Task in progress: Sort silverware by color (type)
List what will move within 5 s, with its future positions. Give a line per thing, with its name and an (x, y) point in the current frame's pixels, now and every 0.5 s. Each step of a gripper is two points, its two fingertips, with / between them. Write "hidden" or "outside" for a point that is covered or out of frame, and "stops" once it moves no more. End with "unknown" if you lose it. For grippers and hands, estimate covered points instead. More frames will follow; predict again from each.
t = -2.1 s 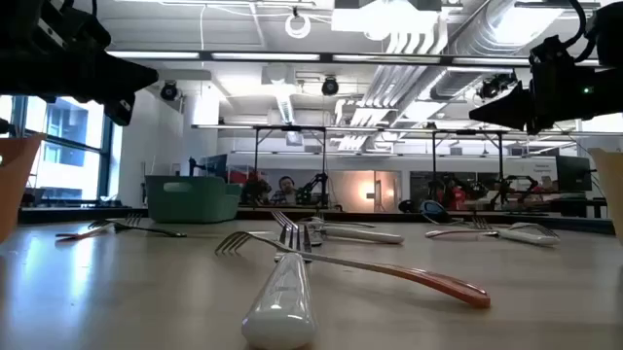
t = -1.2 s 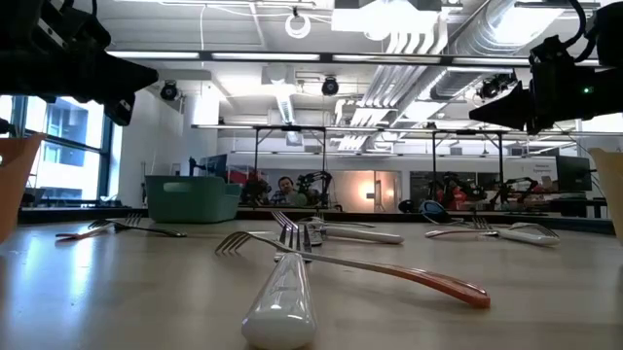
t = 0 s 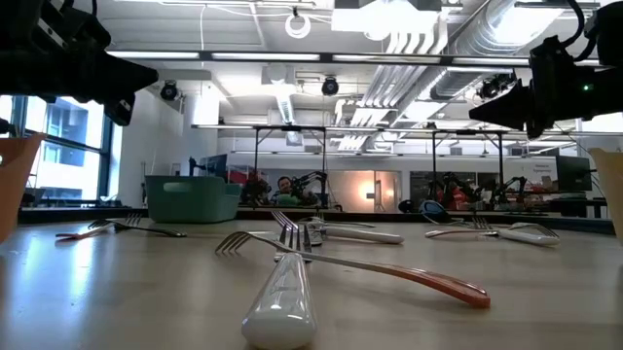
table knife: (337, 225) (337, 225) (337, 225) (337, 225) (337, 225) (337, 225) (337, 225) (337, 225) (338, 225) (342, 225) (357, 226)
robot's right gripper: (470, 115)/(470, 115) (472, 54)/(472, 54) (419, 84)/(419, 85) (350, 133)/(356, 137) (339, 192)/(345, 193) (345, 217)/(352, 217) (347, 217)/(354, 217) (348, 217)/(354, 217) (348, 229)/(354, 229) (363, 229)/(366, 228) (378, 216)/(378, 216)

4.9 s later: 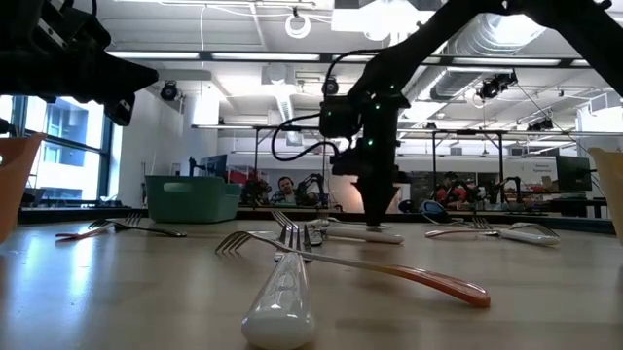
table knife: (353, 226) (372, 227) (374, 227) (374, 227) (377, 226) (383, 223) (397, 204) (458, 116) (611, 43) hidden hidden
robot's right gripper: (374, 223)/(375, 223) (387, 197)/(388, 197) (360, 182)/(362, 182) (357, 218)/(363, 217) (358, 227)/(361, 227) (369, 229)/(369, 229) (385, 203)/(385, 203) (428, 118)/(428, 118) outside outside outside

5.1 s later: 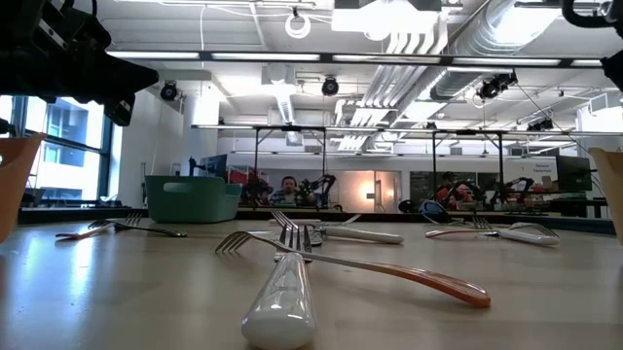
white-handled fork: (338, 231) (338, 231) (338, 231) (338, 231) (338, 231) (338, 231) (338, 231) (338, 231) (336, 232) (328, 229) (307, 211)
robot's left gripper: (157, 77)/(157, 77) (157, 77)/(157, 77) (157, 77)/(157, 77) (157, 65)/(157, 65) (141, 93)/(141, 93) (149, 115)/(149, 115) (160, 138)/(160, 138) (179, 135)/(179, 135) (180, 135)/(180, 135) (181, 131)/(181, 131) (182, 132)/(180, 128)
robot's right gripper: outside outside (399, 26)/(399, 26) (315, 142)/(315, 143) (312, 150)/(312, 150) (298, 142)/(298, 142) (344, 214)/(350, 217) (341, 217)/(349, 219) (338, 243)/(343, 242) (338, 241)/(340, 241) (312, 216)/(313, 216)

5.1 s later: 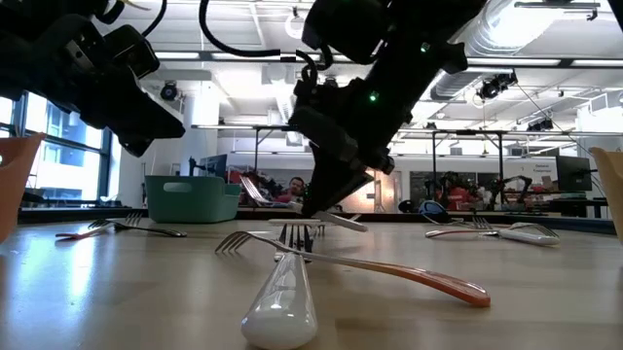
white-handled fork: (305, 209) (276, 163) (235, 69) (213, 20) (213, 17) (212, 17) (211, 22) (208, 31) (195, 89) (180, 144) (181, 167)
robot's left gripper: (182, 132)/(179, 128) (195, 108)/(187, 93) (211, 68)/(202, 52) (207, 9)/outside (205, 0)/outside outside outside (225, 10)/(224, 8) (214, 87)/(214, 86) (198, 144)/(199, 144) (204, 169)/(204, 169)
robot's right gripper: (308, 212)/(309, 212) (278, 166)/(279, 166) (235, 74)/(236, 75) (213, 18)/(215, 20) (212, 15)/(213, 17) (213, 18)/(214, 20) (212, 16)/(213, 18) (221, 55)/(237, 65) (244, 99)/(251, 102) (250, 106)/(251, 106) (252, 110)/(252, 110)

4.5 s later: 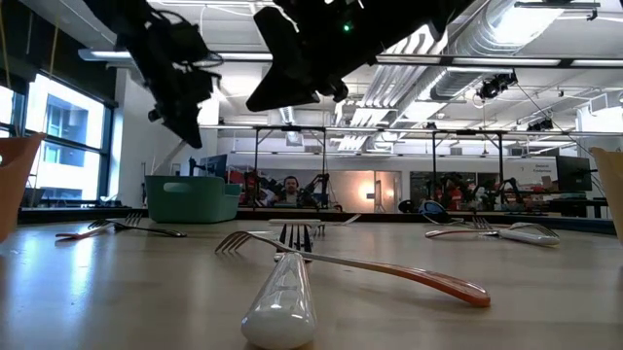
white-handled fork: (179, 148) (181, 169) (182, 190) hidden hidden hidden hidden hidden hidden hidden hidden
orange-handled fork: (492, 230) (492, 230) (492, 230) (492, 230) (492, 230) (492, 230) (492, 230) (492, 230) (492, 230) (492, 230) (505, 230)
robot's left gripper: (198, 147)/(199, 147) (203, 170)/(204, 171) (198, 176)/(201, 176) (208, 129)/(208, 129) (210, 55)/(210, 55) (181, 33)/(181, 33) (177, 26)/(177, 26) stops
robot's right gripper: (250, 106)/(251, 106) (252, 110)/(252, 110) (253, 112)/(253, 112) (255, 116)/(255, 116) (260, 119)/(260, 119) (261, 92)/(261, 92) (365, 98)/(365, 99) (481, 173)/(483, 171) (509, 213)/(505, 209) (520, 237)/(511, 229) (522, 236)/(522, 236)

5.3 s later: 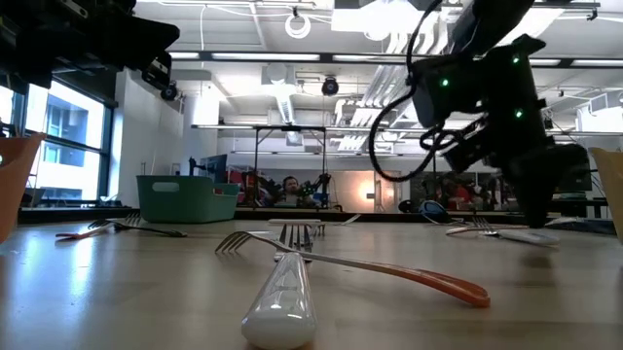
orange-handled fork: (521, 227) (482, 221) (486, 230) (486, 230) (486, 230) (486, 230) (486, 230) (486, 230) (486, 230) (486, 230) (479, 226)
robot's left gripper: (177, 31)/(177, 31) (177, 31)/(177, 31) (181, 44)/(181, 44) (203, 80)/(203, 80) (214, 100)/(214, 100) stops
robot's right gripper: (540, 225)/(540, 225) (482, 174)/(482, 174) (419, 171)/(419, 171) (441, 168)/(441, 168) (520, 209)/(519, 204) (499, 211)/(497, 207) (487, 210)/(486, 207) (489, 219)/(488, 217) (492, 232)/(492, 230) (493, 233)/(493, 231) (493, 235)/(493, 235)

